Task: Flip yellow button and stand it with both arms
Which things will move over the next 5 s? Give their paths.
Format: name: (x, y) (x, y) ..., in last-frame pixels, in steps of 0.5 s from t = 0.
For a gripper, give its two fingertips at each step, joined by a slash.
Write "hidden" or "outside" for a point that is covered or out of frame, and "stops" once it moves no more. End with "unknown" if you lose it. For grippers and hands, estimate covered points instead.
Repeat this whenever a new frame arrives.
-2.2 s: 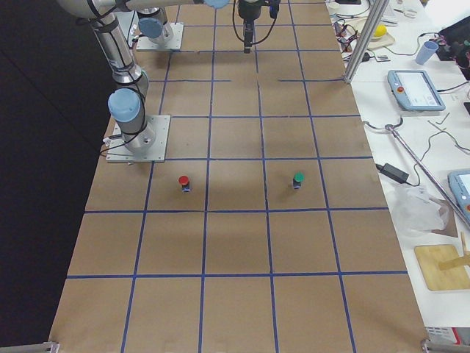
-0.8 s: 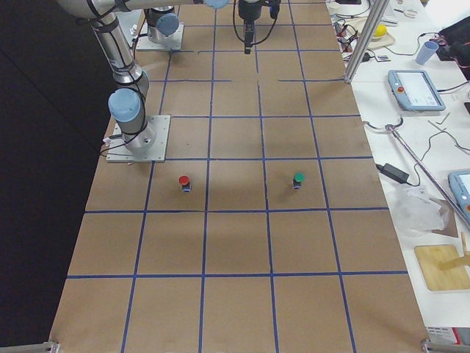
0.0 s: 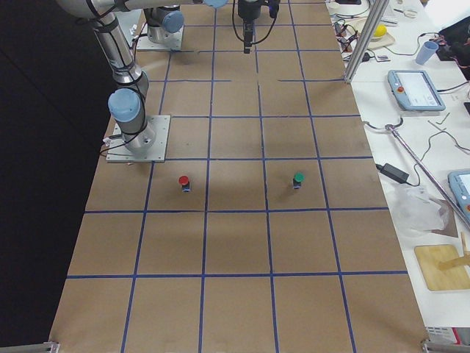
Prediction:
robot's left gripper: outside/(241, 2) (244, 0)/(240, 7) (242, 3)/(240, 9) (242, 6)/(241, 8) (244, 4)/(243, 7) (250, 5)/(250, 7) (255, 2)/outside outside outside outside outside
robot's right gripper: (247, 38)/(247, 53) (247, 38)/(247, 53) (247, 38)/(247, 53) (247, 38)/(247, 53) (247, 39)/(247, 53) (246, 39)/(246, 53) (246, 41)/(246, 56) (247, 42)/(246, 57) (249, 41)/(245, 56) (260, 16)/(248, 37) outside

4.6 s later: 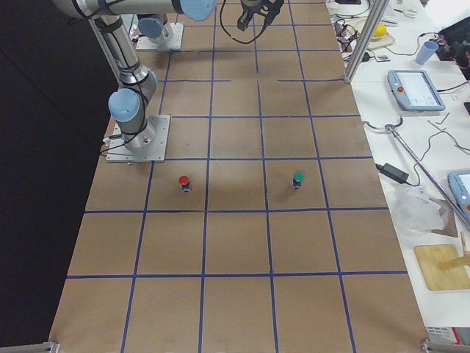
robot's left gripper: outside outside outside outside outside outside outside outside outside outside (248, 3)/outside
robot's right gripper: (259, 5)/(246, 26) outside outside outside outside outside outside outside outside outside (250, 7)/(247, 16)

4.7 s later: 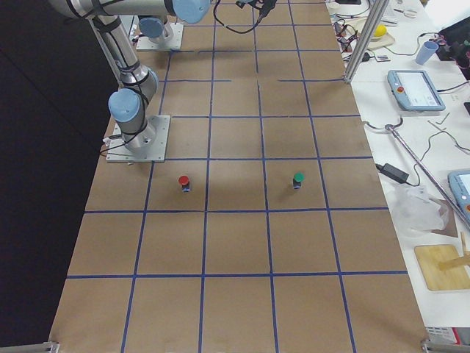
yellow push button: hidden hidden hidden (236, 132) (237, 157) (239, 177) stops
robot's left gripper: outside (250, 9)/outside (259, 7)/(268, 2) outside outside outside outside outside outside stops
robot's right gripper: outside (241, 33)/(239, 41) (230, 87)/(234, 93) (233, 128)/(239, 132) (235, 160)/(242, 162) (233, 178)/(241, 179) (231, 179)/(241, 181) (236, 176)/(257, 182) (258, 148)/(280, 159) (259, 86)/(272, 104) (255, 53)/(260, 68)

